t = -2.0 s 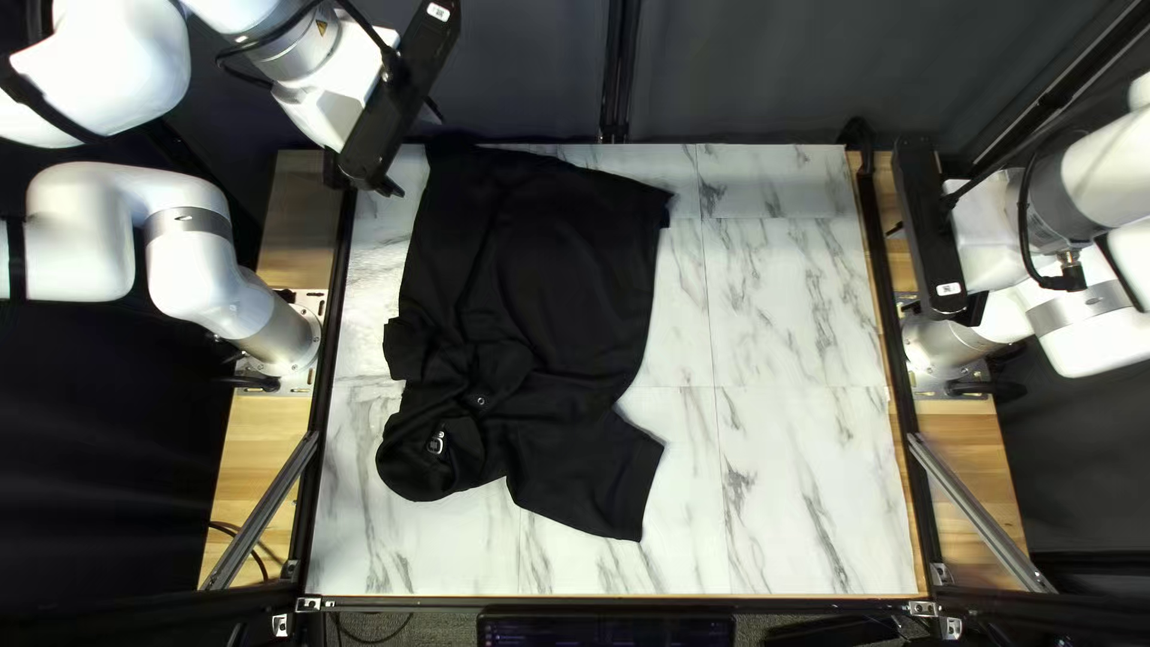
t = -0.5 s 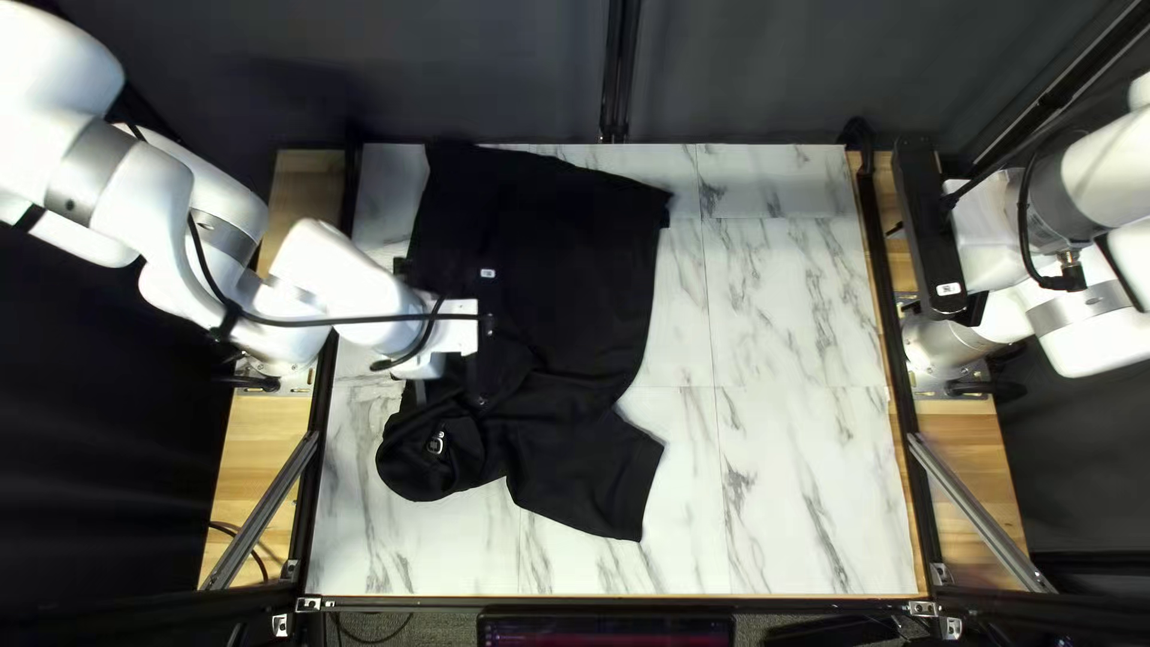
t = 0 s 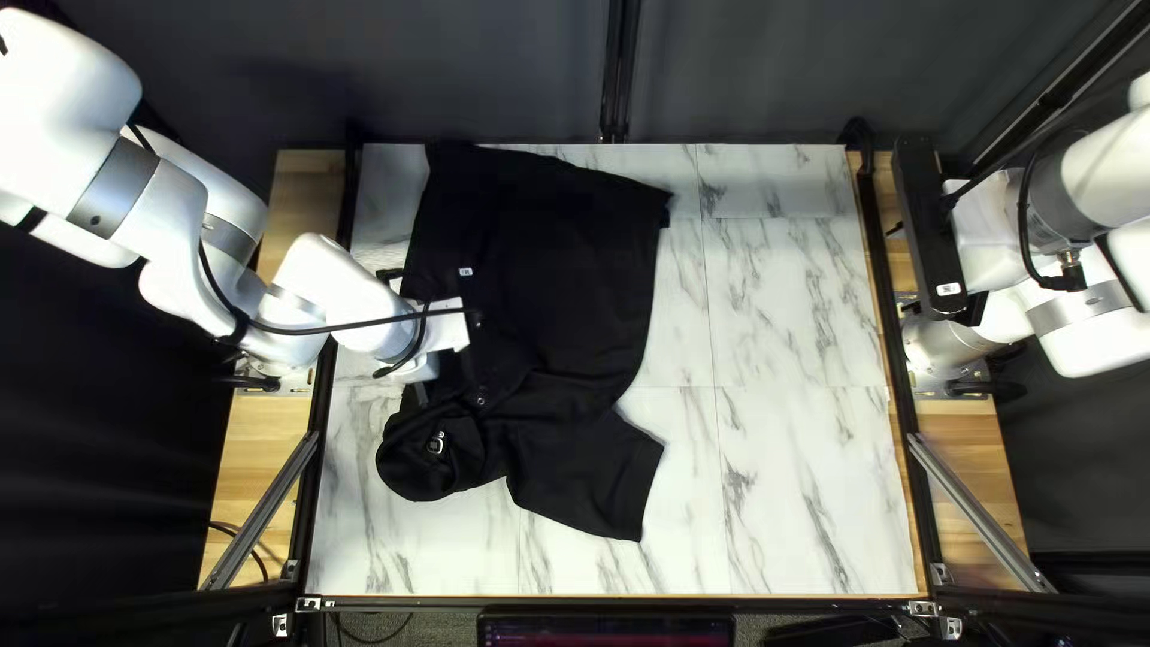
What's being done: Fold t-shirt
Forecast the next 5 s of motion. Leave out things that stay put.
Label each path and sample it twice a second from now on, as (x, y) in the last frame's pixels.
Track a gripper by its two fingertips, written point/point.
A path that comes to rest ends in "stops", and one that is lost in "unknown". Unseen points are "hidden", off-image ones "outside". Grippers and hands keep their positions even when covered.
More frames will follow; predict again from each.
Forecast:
left gripper: (426, 390)/(417, 307) (426, 382)/(409, 308) (417, 363)/(406, 322) (420, 347)/(418, 338) (444, 333)/(442, 324) (512, 344)/(512, 335) (586, 382)/(588, 373) (600, 428)/(601, 419) (580, 427)/(580, 418) (586, 409)/(586, 400) (540, 372)/(540, 363)

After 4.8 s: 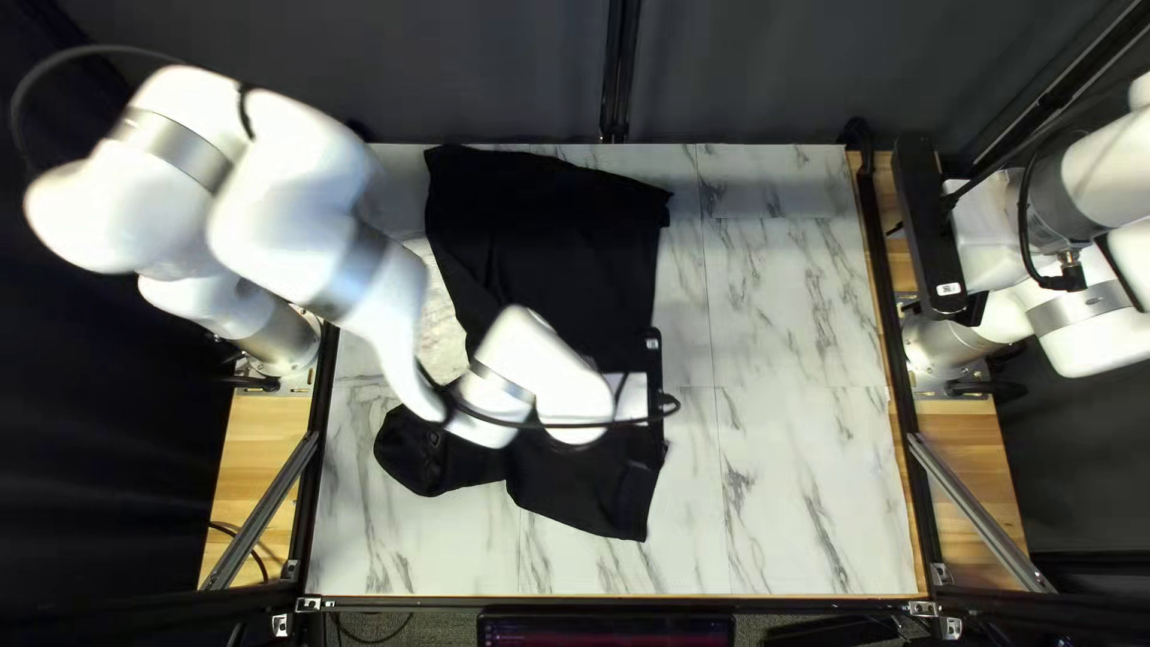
black t-shirt: (537, 334) (534, 332) (531, 330) (528, 327) (515, 327) (503, 327) (517, 338) (530, 346) stops
left gripper: (582, 401)/(582, 392) (480, 331)/(480, 320) (431, 289)/(432, 277) (387, 249)/(389, 236) (451, 270)/(453, 257) (515, 291)/(518, 278) (622, 364)/(628, 342) (593, 415)/(615, 338) (509, 364)/(538, 289) (498, 341)/(542, 278) (499, 333)/(554, 279)

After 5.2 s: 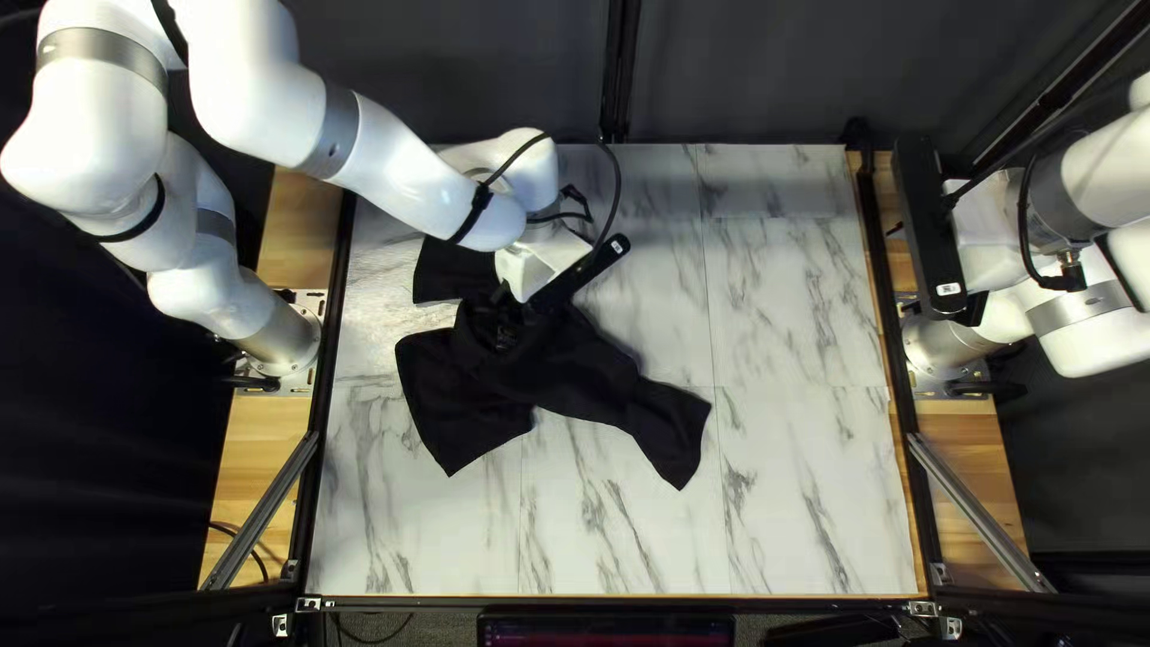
left gripper: (496, 334)/(553, 282) (515, 322)/(524, 313) (512, 343)/(519, 336) (540, 444)/(544, 435) (536, 483)/(540, 474) (519, 497)/(521, 488) (501, 512)/(503, 503) (488, 513)/(494, 484) (479, 533)/(493, 450) (486, 526)/(497, 442) (492, 525)/(505, 440)

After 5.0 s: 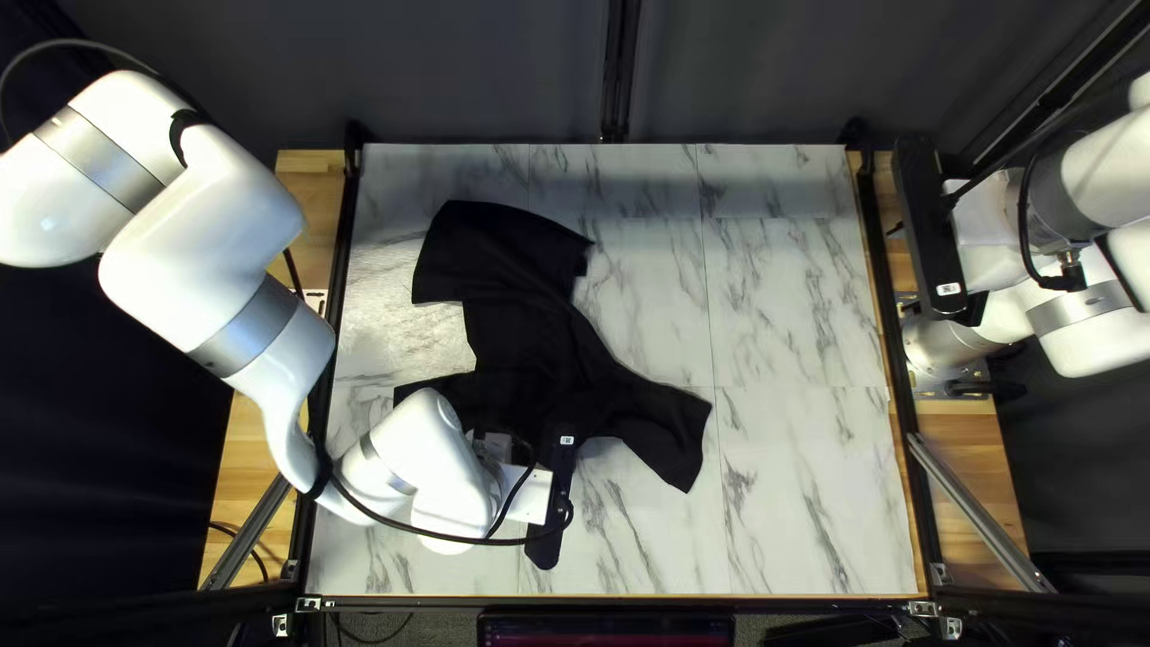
left gripper: (492, 525)/(505, 440) (494, 499)/(505, 416) (499, 489)/(510, 407) (505, 487)/(515, 411) (511, 460)/(514, 440) (521, 486)/(523, 475) (526, 504)/(531, 474) (513, 440)/(524, 356) (488, 329)/(500, 252) (465, 351)/(467, 276) (467, 315)/(467, 295)

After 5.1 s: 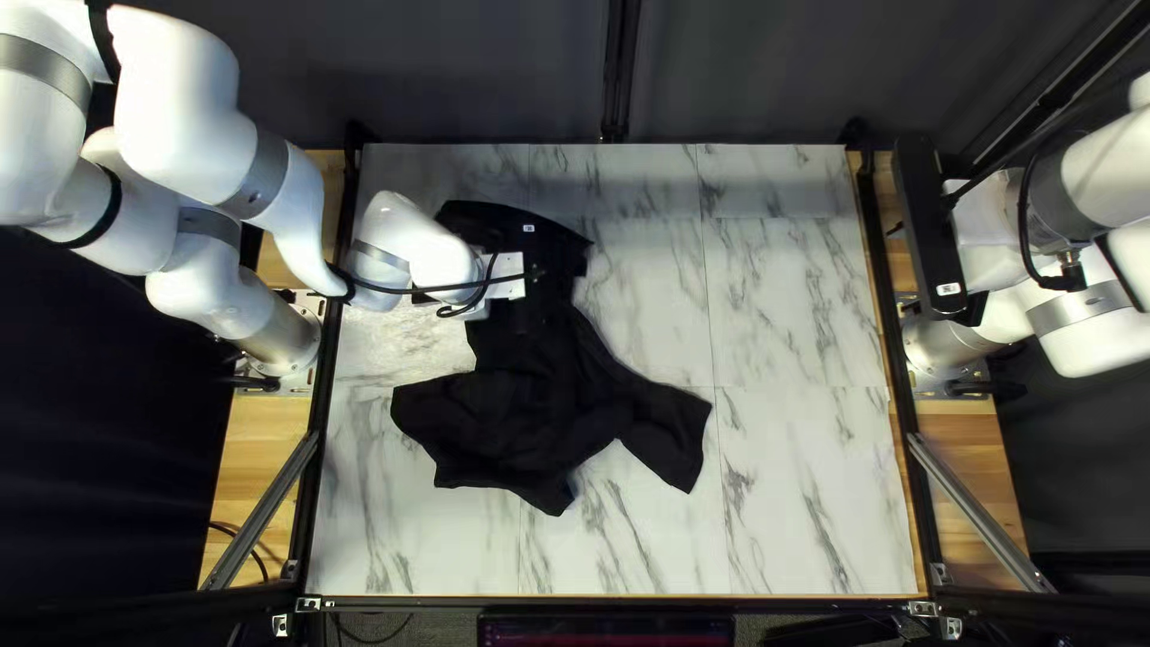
black t-shirt: (535, 365) (538, 368) (539, 373) (538, 379) (537, 387) (543, 387) (553, 376) (558, 369) stops
left gripper: (467, 309)/(467, 298) (497, 299)/(497, 289) (513, 299)/(513, 290) (507, 315)/(508, 305) (500, 335)/(502, 325) (557, 315)/(560, 305) (628, 257)/(632, 248) (656, 236)/(662, 219) (573, 217)/(597, 164) (437, 176)/(482, 149) (341, 144)/(401, 151)

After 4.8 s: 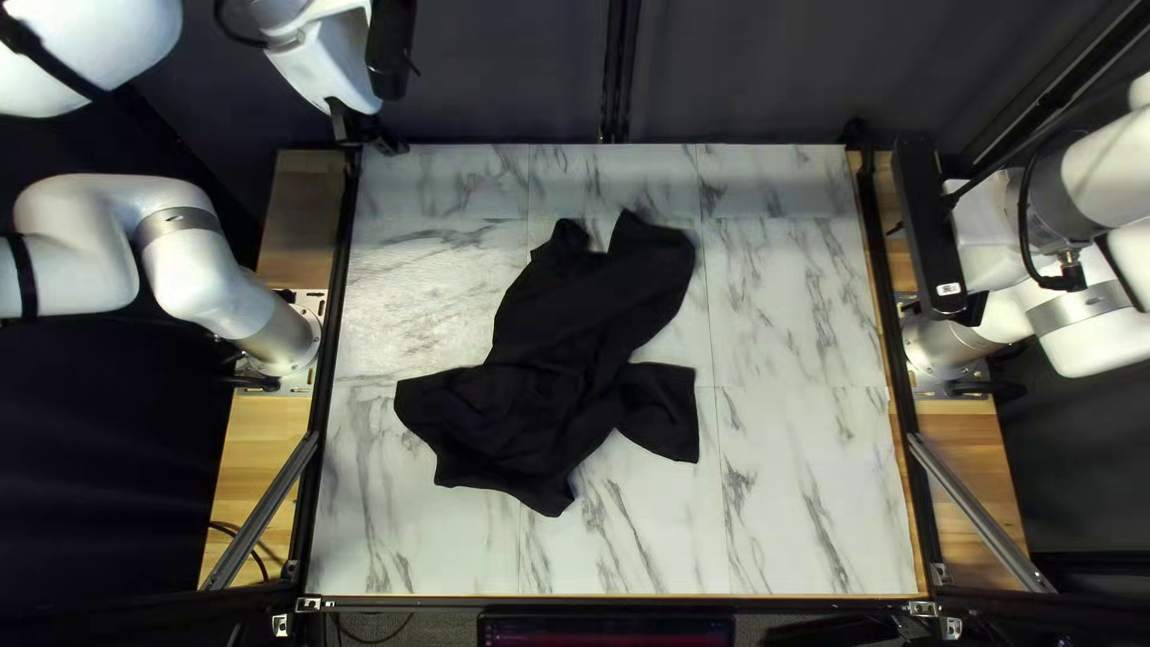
right gripper: (904, 316)/(888, 232) (904, 316)/(888, 232) (844, 318)/(832, 233) (746, 296)/(741, 213) (690, 262)/(686, 185) (660, 243)/(659, 173) (640, 240)/(644, 176) (630, 246)/(636, 195) (624, 231)/(627, 215) (635, 213)/(637, 206) (650, 198)/(654, 190)

